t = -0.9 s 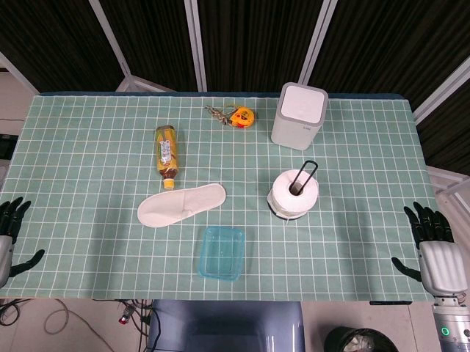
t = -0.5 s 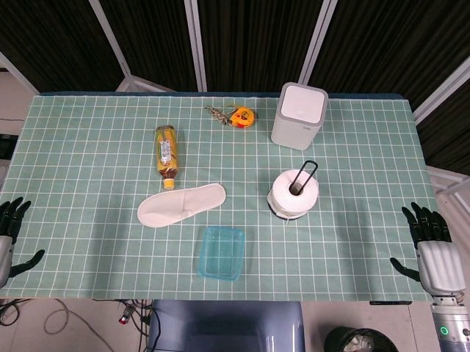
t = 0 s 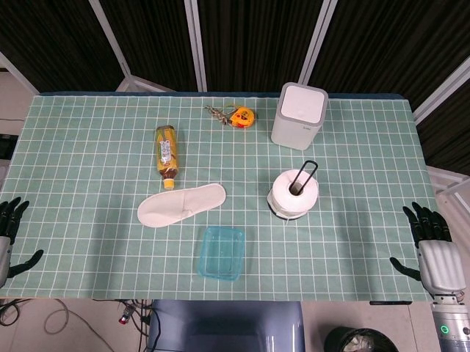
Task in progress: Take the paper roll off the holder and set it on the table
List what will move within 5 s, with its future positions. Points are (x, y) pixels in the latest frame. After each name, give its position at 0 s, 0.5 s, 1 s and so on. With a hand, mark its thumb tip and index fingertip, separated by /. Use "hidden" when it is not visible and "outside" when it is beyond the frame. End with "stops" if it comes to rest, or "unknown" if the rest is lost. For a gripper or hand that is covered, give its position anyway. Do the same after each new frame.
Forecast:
white paper roll: (293, 194) (293, 194) (293, 194) (293, 194) (293, 194) (291, 193) (286, 189) (283, 186) (290, 172) (321, 136) (377, 114)
black wire roll holder: (292, 192) (292, 192) (292, 192) (292, 192) (292, 192) (289, 191) (284, 188) (279, 186) (277, 185) (278, 182) (278, 181)
left robot hand: (42, 251)/(29, 202) (41, 251)/(27, 202) (39, 251)/(25, 202) (39, 251)/(25, 202) (39, 252)/(26, 202) (38, 251)/(23, 202) (35, 251)/(19, 202) stops
right robot hand: (391, 258)/(403, 207) (367, 252)/(386, 201) (335, 238)/(358, 190) (305, 227)/(328, 183) (295, 219)/(316, 177) (283, 214)/(309, 175) (278, 208)/(305, 173) (275, 202)/(302, 171) (282, 190)/(311, 158) (309, 161)/(348, 124) (360, 142)/(409, 105)

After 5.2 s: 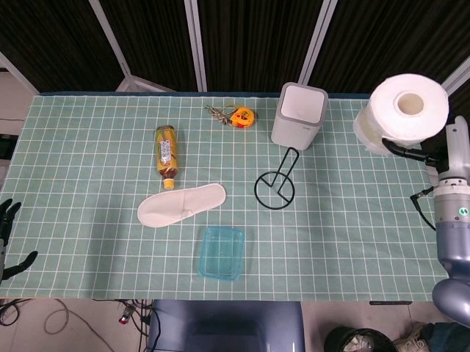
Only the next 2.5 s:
white paper roll: (402, 114) (367, 188) (335, 219) (316, 224) stops
right robot hand: (383, 140)/(433, 105) (358, 208)/(394, 178) (328, 239)/(357, 205) (311, 245)/(333, 205) (340, 238)/(362, 188) (380, 260)/(383, 207)

